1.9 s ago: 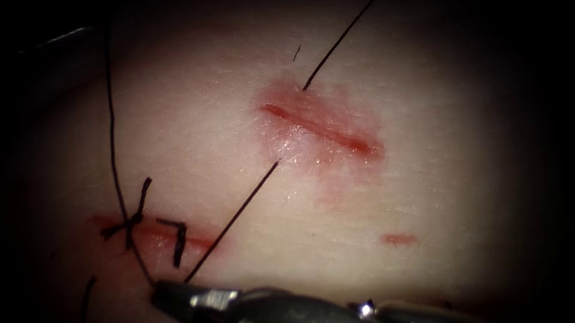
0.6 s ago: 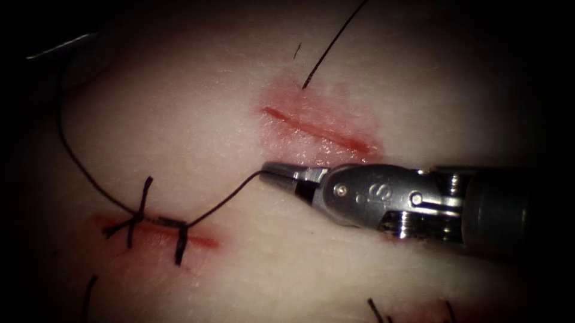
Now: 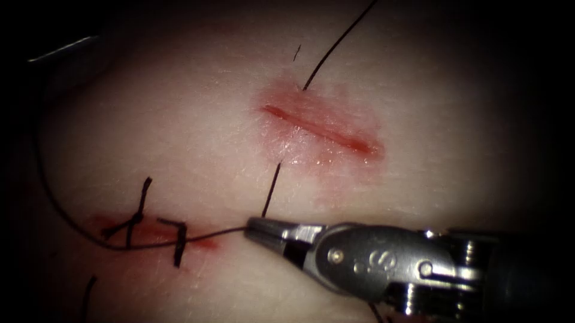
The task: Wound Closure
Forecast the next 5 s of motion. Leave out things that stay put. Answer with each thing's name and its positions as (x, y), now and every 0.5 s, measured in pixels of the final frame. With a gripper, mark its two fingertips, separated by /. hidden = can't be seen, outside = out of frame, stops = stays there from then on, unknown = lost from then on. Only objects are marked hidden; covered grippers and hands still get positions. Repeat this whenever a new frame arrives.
black suture thread: (171, 164) (225, 202) (214, 178) (203, 154) (203, 133) (218, 179) (230, 184) (238, 183) (237, 195) (230, 206) (266, 172)
left gripper: (96, 35)/(98, 39) (98, 37)/(100, 40) (103, 41)/(105, 45) (109, 46)/(111, 50) (113, 47)/(115, 51) (119, 45)/(121, 50) (123, 43)/(125, 48) (125, 44)/(127, 49) (126, 46)/(128, 52) stops
right gripper: (249, 221)/(245, 232) (179, 306)/(176, 317) (230, 220)/(220, 257) (281, 135)/(263, 197) (268, 178)/(264, 188) (213, 261)/(210, 274) (244, 234)/(231, 291) (281, 165)/(265, 240) (275, 165)/(265, 215) (265, 199)/(260, 217) (218, 270)/(215, 285)

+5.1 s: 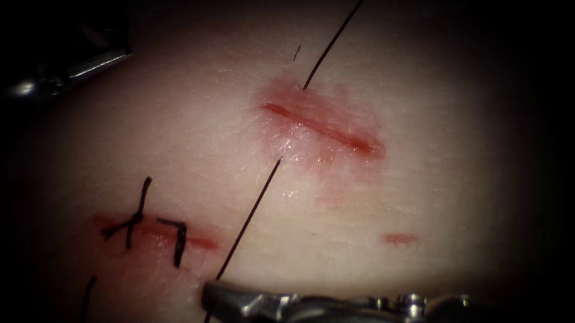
black suture thread: (276, 163) (276, 158) (320, 160) (282, 166) (282, 166) (282, 166) (279, 166) (279, 164) (279, 163) (276, 165) (274, 166)
right gripper: (207, 286)/(204, 302) (227, 221)/(211, 306) (325, 159)/(300, 240) (416, 206)/(367, 266) (370, 171)/(333, 234) (307, 141)/(284, 195) (260, 169)/(254, 187) (238, 226)/(234, 242) (209, 290)/(207, 303) (197, 299)/(193, 320) (283, 204)/(268, 289)

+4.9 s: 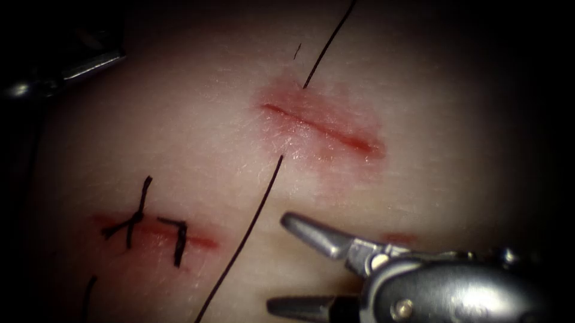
black suture thread: (274, 166) (274, 166) (268, 172) (276, 167) (280, 164) (278, 165) (280, 166) (287, 169) (293, 170) stops
right gripper: (282, 218)/(267, 306) (288, 149)/(273, 220) (267, 173)/(264, 184) (240, 233)/(238, 246) (225, 269)/(222, 284) outside outside outside (300, 175)/(288, 247) (284, 192)/(275, 243) (267, 209)/(262, 240)

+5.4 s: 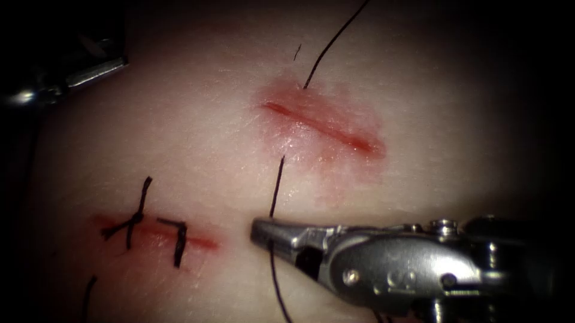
black suture thread: (295, 164) (282, 164) (282, 164) (287, 164) (298, 165) (298, 165) (301, 165) (295, 165) (283, 165) (279, 165) (264, 172)
right gripper: (254, 223)/(252, 237) (218, 320)/(217, 322) outside (252, 254)/(244, 322) (300, 170)/(289, 253) (296, 136)/(284, 203) (272, 169)/(270, 180) (265, 202)/(263, 214) (239, 261)/(237, 273) outside outside

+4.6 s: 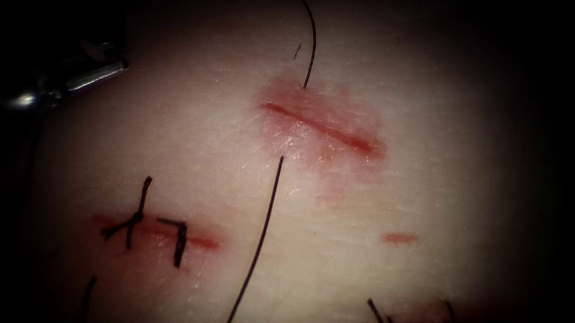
black suture thread: (279, 165) (261, 173) (256, 176) (261, 171) (274, 166) (247, 197) (235, 206) (232, 206) (232, 206) (231, 206) (233, 201)
left gripper: (126, 61)/(128, 66) (126, 62)/(128, 67) (129, 62)/(130, 68) (130, 63)/(132, 69) (129, 64)/(131, 70) (129, 64)/(131, 71) (134, 66)/(136, 72) (135, 67)/(137, 74) stops
right gripper: outside (293, 153)/(279, 228) (275, 162)/(268, 204) (252, 195)/(250, 209) (233, 260)/(231, 276) (220, 292)/(214, 316) (362, 207)/(356, 233) (384, 84)/(350, 145) (342, 50)/(312, 92) (315, 53)/(288, 93) (309, 30)/(295, 53)

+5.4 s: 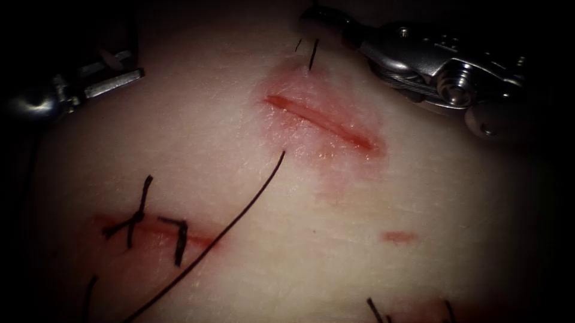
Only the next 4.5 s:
black suture thread: (235, 197) (228, 190) (206, 181) (195, 179) (187, 171) (184, 170) (184, 160) (213, 157) (222, 157) (254, 158)
curved suture needle: (134, 34) (148, 26) (174, 41) (185, 53) stops
left gripper: (141, 69)/(144, 75) (160, 46)/(167, 60) (160, 41)/(183, 90) (144, 58)/(162, 150) (179, 179)/(179, 274) (179, 233)/(179, 314) (194, 201)/(193, 236) (244, 180)/(243, 200) (257, 178)/(257, 197) (246, 115)/(250, 230)
right gripper: (305, 12)/(300, 21) (338, 0)/(309, 13) (374, 0)/(337, 29) (387, 0)/(354, 36) (384, 0)/(349, 41) (379, 5)/(343, 45) (367, 11)/(331, 61) (298, 61)/(278, 141) (255, 110)/(250, 140) (294, 87)/(292, 100)

